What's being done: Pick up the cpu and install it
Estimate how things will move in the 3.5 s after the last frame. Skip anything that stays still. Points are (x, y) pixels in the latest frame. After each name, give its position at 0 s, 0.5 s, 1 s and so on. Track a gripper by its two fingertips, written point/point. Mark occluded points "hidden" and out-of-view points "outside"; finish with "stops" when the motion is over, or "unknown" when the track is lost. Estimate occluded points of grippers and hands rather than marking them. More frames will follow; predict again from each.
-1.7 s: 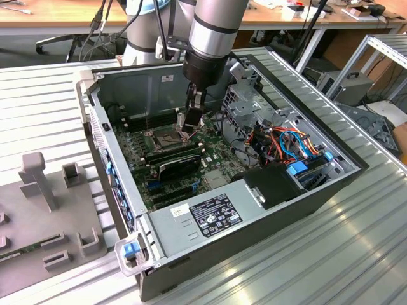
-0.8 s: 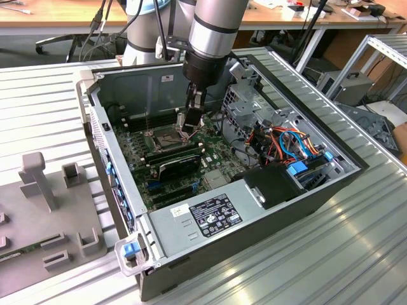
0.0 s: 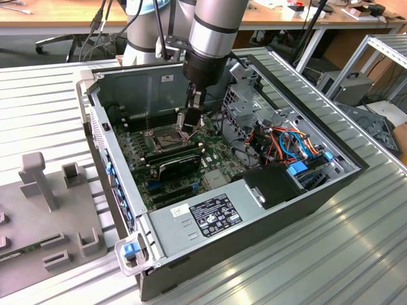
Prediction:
gripper: (189, 117)/(187, 130) (190, 117)/(186, 130) (190, 117)/(185, 130) (191, 118)/(184, 130) (192, 118)/(182, 129) (193, 119)/(181, 128) stops

